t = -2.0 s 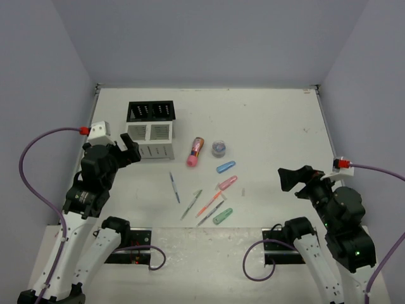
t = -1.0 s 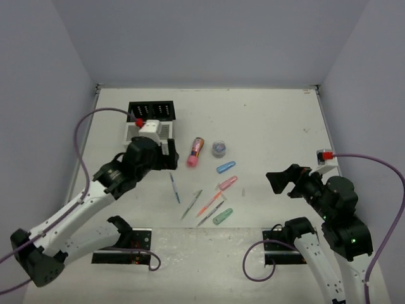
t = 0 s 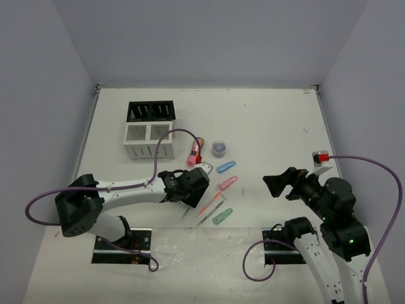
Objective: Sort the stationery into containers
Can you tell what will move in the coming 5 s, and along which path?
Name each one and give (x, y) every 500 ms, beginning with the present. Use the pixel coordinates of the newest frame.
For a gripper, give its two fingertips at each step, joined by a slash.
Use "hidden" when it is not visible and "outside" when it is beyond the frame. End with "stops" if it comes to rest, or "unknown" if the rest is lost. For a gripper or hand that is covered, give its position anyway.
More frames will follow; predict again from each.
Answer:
green pen: (191, 205) (191, 205) (191, 205) (192, 204) (194, 186) (185, 176) (177, 174) (178, 175) (179, 176) (189, 176) (215, 179)
clear pen cap: (243, 192) (243, 192) (243, 192) (243, 192) (243, 192) (243, 192) (243, 192) (243, 192) (243, 192) (239, 160) (236, 146)
clear pen cap: hidden hidden hidden hidden (199, 196) (202, 197) (205, 200) stops
robot's left gripper: (185, 194)/(196, 200) (183, 203)/(192, 208) (188, 206)/(190, 207) (191, 207)/(191, 207) (196, 195)/(196, 195) (184, 177)/(185, 178) (177, 177)/(177, 178) (177, 178)/(178, 179) (178, 180)/(179, 180) (180, 180)/(180, 180) (215, 183)/(215, 183)
robot's right gripper: (265, 176)/(284, 175) (264, 176)/(284, 175) (265, 176)/(284, 175) (264, 176)/(284, 175) (256, 170)/(273, 173) (245, 177)/(265, 182) (241, 184)/(251, 186) (239, 189)/(245, 190) (242, 190)/(242, 191) (237, 165)/(237, 165) (237, 143)/(237, 143)

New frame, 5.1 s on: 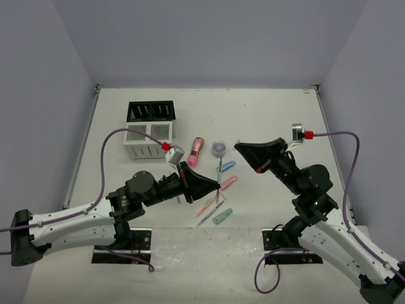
green pen: (219, 180) (225, 182) (226, 184) (226, 185) (227, 185) (225, 184) (225, 184) (225, 184) (225, 183) (224, 181) (224, 179)
clear pen cap: (236, 145) (230, 150) (231, 152) (232, 153) (230, 154) (229, 156) (230, 156) (230, 156) (229, 157) stops
robot's left gripper: (219, 184)/(219, 184) (225, 186)/(225, 186) (226, 188)/(226, 188) (226, 189)/(226, 189) (226, 189)/(226, 189) (225, 189)/(225, 190) (224, 189)/(225, 190) (224, 189)/(225, 189) (224, 188)/(224, 188) (223, 185)/(223, 186) (224, 182)/(224, 182)
robot's right gripper: (236, 144)/(236, 144) (231, 149)/(231, 149) (230, 151)/(231, 151) (232, 152)/(232, 152) (231, 153)/(231, 153) (229, 154)/(229, 154) (230, 154)/(230, 154) (230, 154)/(230, 154) (229, 157)/(229, 157) stops

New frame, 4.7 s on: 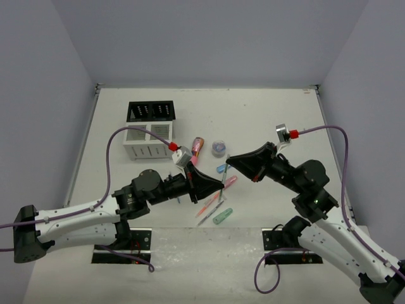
green pen: (223, 181) (224, 179) (226, 172) (227, 174) (229, 171) (229, 170) (227, 172) (226, 176) (225, 176) (224, 174) (223, 173)
clear pen cap: (227, 160) (228, 160) (229, 155) (231, 156) (233, 154) (235, 152) (233, 156) (233, 160) (233, 160) (232, 159) (230, 159)
robot's left gripper: (223, 183)/(223, 183) (224, 180)/(224, 181) (226, 175)/(226, 176) (227, 176)/(227, 177) (230, 168)/(234, 175) (234, 172)/(235, 173) (231, 173)/(232, 175) (232, 179)/(232, 180) (231, 177)/(232, 179) (229, 175)/(229, 176) (227, 173)/(228, 174)
robot's right gripper: (227, 159)/(227, 159) (227, 159)/(228, 158) (228, 167)/(229, 163) (227, 165)/(228, 162) (228, 162)/(228, 161) (229, 163)/(229, 161) (229, 165)/(234, 154) (231, 158)/(234, 151) (231, 155)/(231, 155) (230, 157)/(230, 156) (225, 156)/(225, 155)

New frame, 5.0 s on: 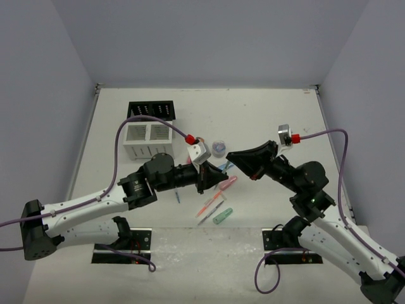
green pen: (223, 173) (219, 169) (221, 167) (189, 122) (151, 92) (129, 93) (132, 104) (134, 109) stops
clear pen cap: (230, 159) (226, 155) (225, 153) (189, 110) hidden hidden hidden hidden (131, 103) stops
robot's left gripper: (228, 174)/(228, 175) (225, 169)/(226, 170) (229, 167)/(229, 169) (215, 141)/(216, 142) (136, 82)/(137, 82) (126, 88)/(127, 87) (130, 98)/(139, 94) (109, 92)/(127, 79) (152, 150)/(173, 147) (162, 169)/(184, 168) (158, 179)/(178, 174)
robot's right gripper: (227, 156)/(227, 155) (222, 154)/(222, 154) (221, 164)/(226, 155) (240, 166)/(252, 151) (241, 172)/(254, 159) (245, 182)/(257, 166) (244, 182)/(256, 166) (234, 166)/(252, 160) (241, 158)/(261, 160) (242, 165)/(262, 166) (234, 176)/(251, 174)

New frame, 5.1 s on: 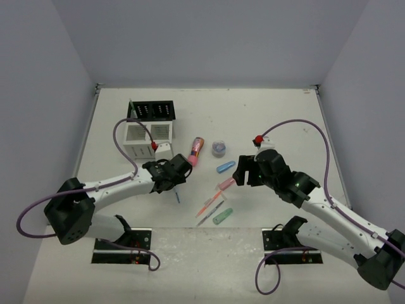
blue pen: (175, 187) (174, 189) (173, 191) (176, 178) (167, 160) (152, 161) (144, 163) (144, 163) (144, 163) (142, 163) (139, 163)
robot's left gripper: (159, 180)/(177, 176) (167, 185)/(176, 182) (173, 185)/(173, 185) (176, 176)/(176, 176) (172, 155)/(172, 155) (154, 157)/(154, 157) (144, 160)/(144, 160) (145, 160)/(145, 160) (144, 160)/(144, 160) (142, 160)/(142, 160) (139, 160)/(139, 160)
robot's right gripper: (234, 175)/(251, 173) (232, 174)/(249, 172) (232, 174)/(248, 171) (229, 176)/(245, 173) (228, 189)/(240, 186) (223, 177)/(233, 176) (215, 177)/(222, 174) (224, 183)/(230, 177) (217, 181)/(221, 171) (217, 177)/(216, 168) (220, 184)/(217, 177)

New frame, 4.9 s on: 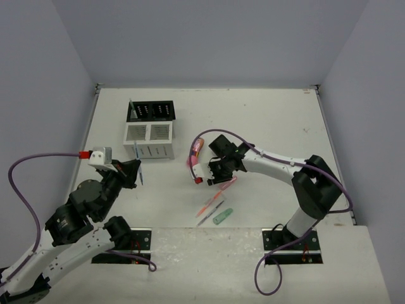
blue pen: (139, 163) (139, 163) (139, 163) (139, 163) (139, 163) (139, 163) (150, 157) (176, 142) (194, 135) (200, 140) (205, 143)
clear pen cap: (217, 186) hidden hidden hidden hidden hidden hidden hidden (214, 180) (212, 177) (211, 174)
robot's left gripper: (139, 160)/(139, 160) (139, 161)/(139, 161) (139, 161)/(139, 161) (139, 161)/(139, 161) (139, 161)/(139, 161) (139, 161)/(139, 161) (152, 155)/(152, 155) (184, 128)/(184, 128) (194, 132)/(194, 132) (200, 137)/(200, 137) (204, 138)/(204, 138)
robot's right gripper: (218, 181)/(216, 175) (220, 185)/(217, 180) (219, 189)/(217, 184) (217, 188)/(215, 183) (215, 185)/(215, 185) (212, 184)/(212, 184) (214, 162)/(214, 162) (217, 176)/(217, 175) (214, 180)/(214, 180) (213, 176)/(213, 175) (212, 173)/(212, 173)

